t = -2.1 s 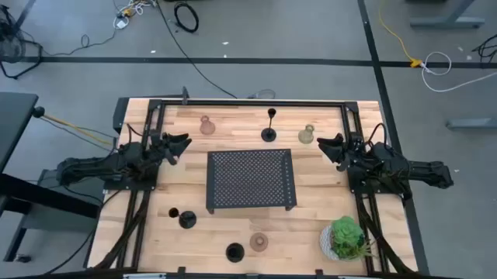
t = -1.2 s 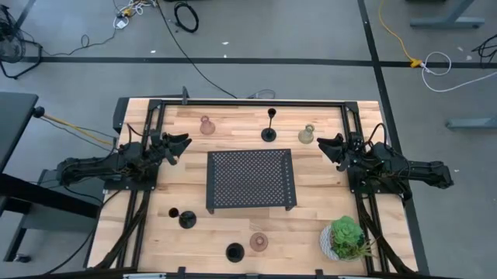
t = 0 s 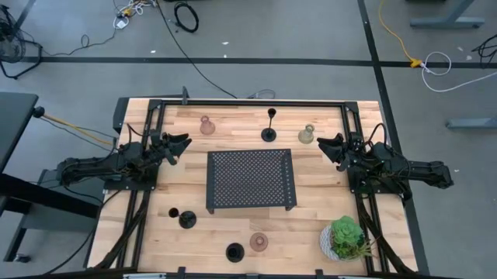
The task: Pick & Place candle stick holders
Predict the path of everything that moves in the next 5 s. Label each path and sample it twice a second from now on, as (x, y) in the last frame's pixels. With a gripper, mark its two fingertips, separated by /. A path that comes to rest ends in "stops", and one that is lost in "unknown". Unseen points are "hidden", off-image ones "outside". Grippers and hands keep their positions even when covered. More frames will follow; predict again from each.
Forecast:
robot's right gripper: (318, 143)/(317, 139) (322, 139)/(320, 135) (332, 117)/(336, 112) (329, 113)/(342, 106) (319, 124)/(331, 117) (313, 132)/(324, 126) (310, 135)/(322, 129) (307, 136)/(320, 130) (304, 135)/(317, 128) (301, 134)/(314, 128) (300, 133)/(313, 127)

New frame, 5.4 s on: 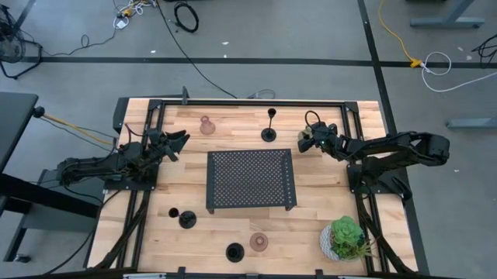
green glass candlestick holder: (307, 134) (306, 135) (304, 135) (301, 134) (299, 129) (293, 138) (291, 146) (283, 159) (275, 173) (267, 183) (259, 189)
robot's right gripper: (302, 132)/(310, 128) (304, 131)/(307, 129) (303, 132)/(307, 130) (297, 130)/(301, 128) (297, 124)/(301, 121) (290, 136)/(293, 132) (289, 144)/(291, 140) (281, 157)/(283, 152) (274, 171)/(275, 166) (264, 185)/(265, 179) (252, 198)/(253, 192)

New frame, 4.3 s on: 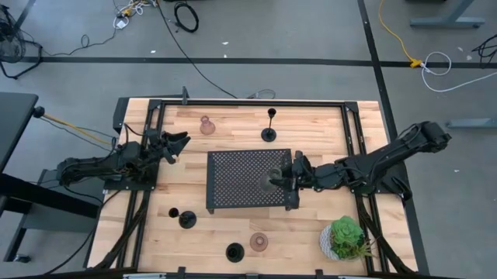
green glass candlestick holder: (270, 181) (262, 187) (254, 193) stops
robot's right gripper: (269, 180)/(270, 174) (255, 195)/(256, 189) (250, 195)/(251, 189) (248, 195)/(249, 189) (248, 193)/(249, 188) (248, 192)/(249, 186) (248, 193)/(250, 185) (248, 193)/(250, 184) (247, 197)/(251, 181) (248, 199)/(252, 178) (255, 197)/(259, 176)

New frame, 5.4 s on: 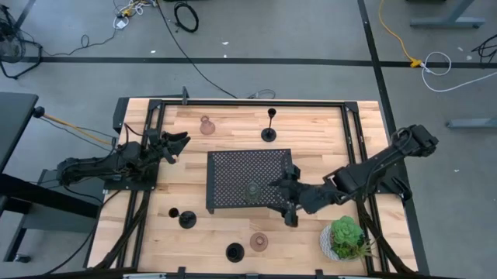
robot's right gripper: (267, 207)/(269, 185) (270, 229)/(272, 208) (266, 245)/(269, 224) (263, 249)/(266, 230) (256, 253)/(260, 233) (254, 251)/(258, 232) (253, 249)/(258, 231) (254, 247)/(257, 234) (255, 244)/(256, 237) stops

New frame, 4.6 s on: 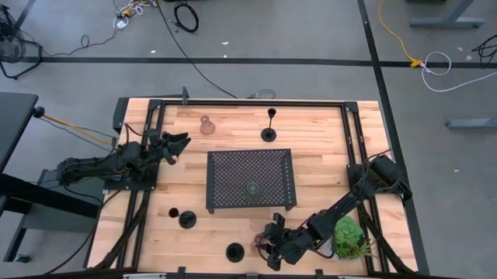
pink glass candlestick holder: (260, 244) (265, 239) (269, 235) (271, 216) (273, 198) (278, 191) stops
robot's right gripper: (255, 245)/(256, 239) (258, 243)/(259, 236) (265, 237)/(265, 229) (269, 213)/(270, 206) (269, 199)/(271, 192) (275, 191)/(277, 184) stops

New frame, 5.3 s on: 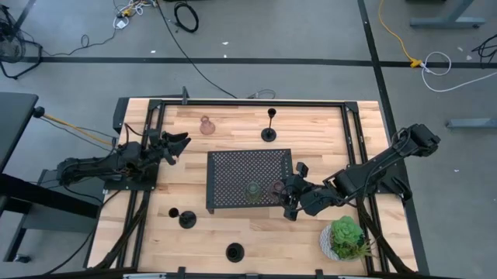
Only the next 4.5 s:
robot's left gripper: (189, 134)/(191, 139) (189, 134)/(191, 139) (189, 134)/(191, 139) (187, 142)/(186, 152) (193, 157)/(191, 168) (197, 173)/(193, 186) (193, 189)/(190, 202) (183, 204)/(181, 216) (180, 211)/(178, 224) (181, 211)/(180, 223)

